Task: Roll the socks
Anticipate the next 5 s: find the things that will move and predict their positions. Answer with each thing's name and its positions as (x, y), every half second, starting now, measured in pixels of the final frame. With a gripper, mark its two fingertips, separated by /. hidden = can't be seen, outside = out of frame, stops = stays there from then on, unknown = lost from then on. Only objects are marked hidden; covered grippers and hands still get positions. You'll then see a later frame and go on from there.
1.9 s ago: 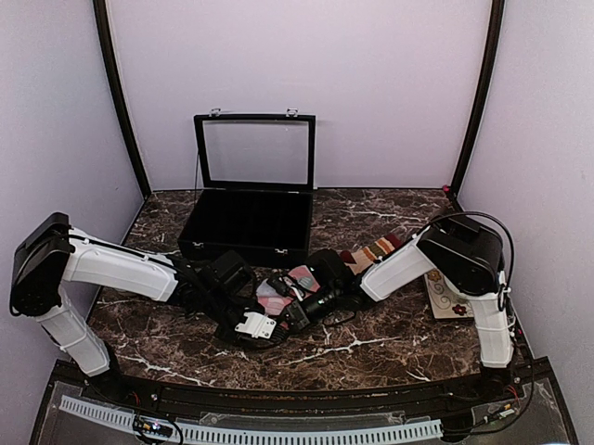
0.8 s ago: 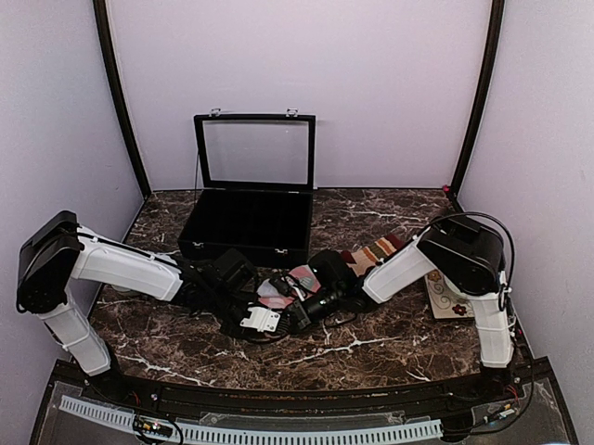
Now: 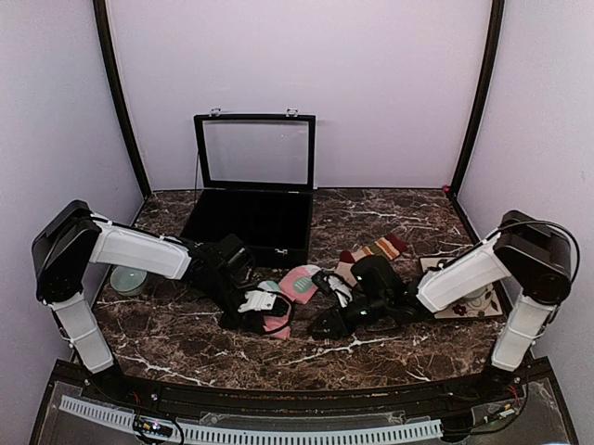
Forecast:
pink sock with mint patches: (286, 299) (283, 304) (281, 309) (280, 310) (280, 309) (279, 308) (279, 305) (279, 303) stops
robot's left gripper: (263, 332)/(262, 334) (259, 343)/(259, 345) (254, 351)/(253, 352) (253, 350)/(253, 351) (252, 349)/(251, 352) (240, 323)/(236, 350) (207, 282)/(215, 315) (233, 322)/(224, 347) (256, 324)/(247, 344) (260, 328)/(254, 342) (259, 330)/(256, 337)
robot's right gripper: (308, 331)/(316, 325) (337, 275)/(365, 260) (284, 356)/(288, 335) (264, 354)/(265, 345) (262, 347)/(263, 347) (258, 343)/(258, 342) (260, 339)/(260, 338) (268, 334)/(268, 334) stops

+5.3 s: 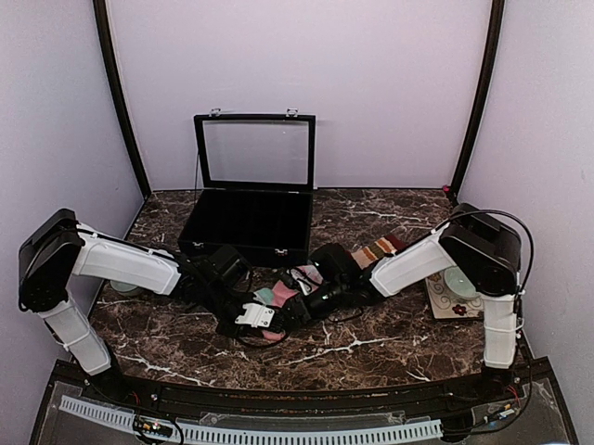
pink sock with mint patches: (283, 299) (278, 301) (275, 303) (275, 305) (276, 307) (276, 313) (269, 316) (266, 317) (265, 317) (262, 317) (259, 317)
robot's left gripper: (262, 332)/(260, 337) (258, 338)/(256, 342) (252, 344)/(251, 348) (250, 349)/(248, 353) (249, 351)/(247, 355) (250, 358)/(248, 361) (246, 354)/(244, 356) (243, 356)/(241, 358) (243, 355)/(240, 359) (233, 342)/(229, 353) (222, 322)/(221, 336)
robot's right gripper: (274, 325)/(282, 324) (282, 297)/(290, 297) (294, 300)/(300, 300) (286, 273)/(293, 272) (289, 288)/(294, 288) (303, 289)/(311, 284) (294, 356)/(297, 341) (251, 368)/(251, 353) (250, 358)/(250, 355) (252, 351)/(253, 349) (249, 349)/(249, 348)

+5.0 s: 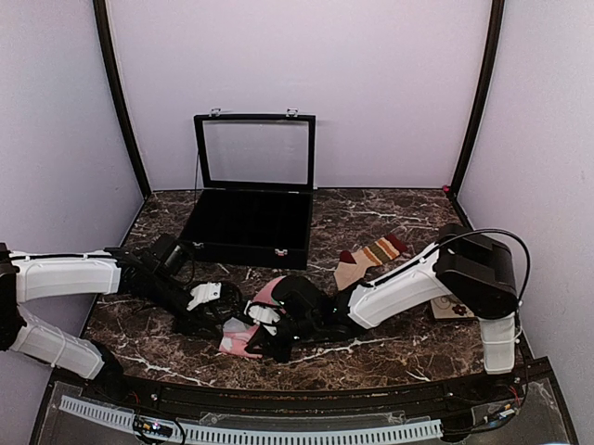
pink sock with mint patches: (259, 317) (260, 315) (263, 312) (265, 309) (267, 306) (273, 303) (278, 302) (271, 314) (265, 328) stops
robot's left gripper: (222, 322)/(221, 336) (218, 329)/(215, 343) (238, 338)/(232, 352) (243, 333)/(237, 348) (247, 328)/(242, 342) (251, 332)/(247, 341) (253, 337)/(251, 340) (250, 349)/(248, 351) (246, 360)/(245, 361) stops
robot's right gripper: (249, 349)/(250, 347) (251, 341)/(251, 341) (253, 339)/(254, 339) (253, 338)/(254, 338) (257, 336)/(257, 336) (261, 336)/(264, 335) (273, 335)/(283, 330) (310, 318)/(336, 293) (301, 363)/(314, 328) (249, 377)/(249, 354) (251, 368)/(251, 358)

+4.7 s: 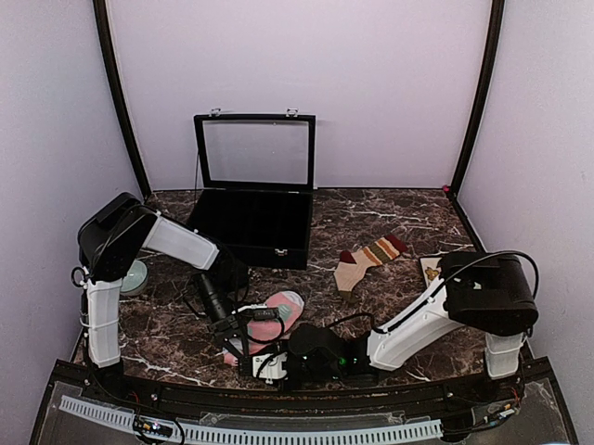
pink sock with mint patches: (265, 327) (264, 326) (264, 323) (267, 321) (270, 320) (272, 319) (275, 323) (274, 334) stops
robot's left gripper: (246, 360)/(246, 361) (245, 353)/(240, 357) (217, 297)/(217, 328) (225, 311)/(219, 335) (245, 332)/(235, 353) (250, 339)/(249, 341) (258, 344)/(257, 346) (255, 362)/(255, 363) (257, 362)/(257, 363) (257, 361)/(257, 362) (253, 343)/(252, 349)
robot's right gripper: (251, 373)/(251, 357) (251, 362)/(252, 360) (256, 354)/(256, 352) (259, 345)/(259, 344) (260, 344)/(261, 343) (262, 343)/(268, 339) (295, 347)/(315, 326) (328, 321)/(359, 292) (278, 381)/(283, 355) (265, 372)/(266, 355) (264, 360)/(265, 356)

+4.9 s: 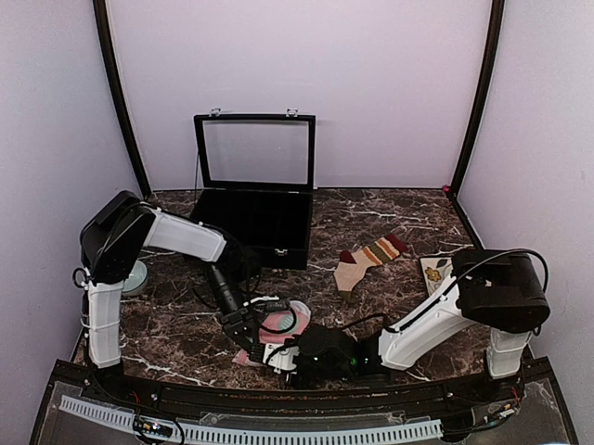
pink sock with mint patches: (275, 335) (284, 335) (288, 334) (291, 333) (295, 331) (299, 330) (299, 332) (300, 334) (298, 333) (299, 336) (303, 336)
robot's left gripper: (256, 348)/(255, 353) (230, 287)/(232, 318) (260, 320)/(247, 351) (278, 328)/(263, 353) (276, 338)/(269, 351) (282, 345)/(281, 347) (282, 351)/(281, 352) (283, 356)/(282, 356) (279, 351)/(279, 354) (258, 312)/(256, 327) (272, 348)/(265, 361)
robot's right gripper: (264, 362)/(265, 357) (278, 356)/(279, 353) (288, 349)/(289, 347) (290, 346)/(291, 345) (290, 346)/(291, 345) (300, 346)/(305, 339) (313, 350)/(321, 328) (294, 369)/(297, 346) (293, 354)/(293, 351) (297, 351)/(297, 348) (299, 345)/(300, 343)

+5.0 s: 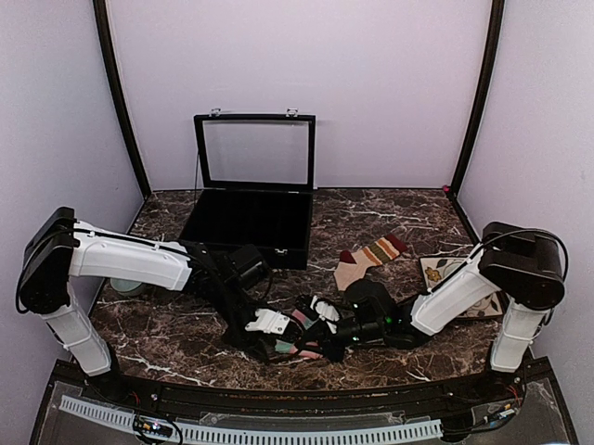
pink sock with mint patches: (303, 336) (304, 335) (312, 332) (320, 329) (317, 328) (309, 329) (291, 325) (290, 322) (290, 331) (273, 351) (270, 356)
robot's left gripper: (275, 344)/(267, 358) (292, 333)/(282, 354) (292, 339)/(291, 341) (302, 339)/(300, 342) (292, 341)/(291, 344) (282, 343)/(281, 347) (270, 343)/(269, 347) (269, 339)/(268, 342) (270, 349)/(270, 351) (256, 368)/(255, 369) (251, 370)/(251, 370)
robot's right gripper: (299, 345)/(300, 343) (300, 343)/(301, 342) (303, 342)/(303, 340) (324, 342)/(338, 321) (345, 307)/(374, 289) (321, 313)/(321, 312) (288, 302)/(288, 301) (309, 291)/(324, 274) (325, 355)/(331, 322) (285, 366)/(285, 346) (321, 355)/(332, 317)

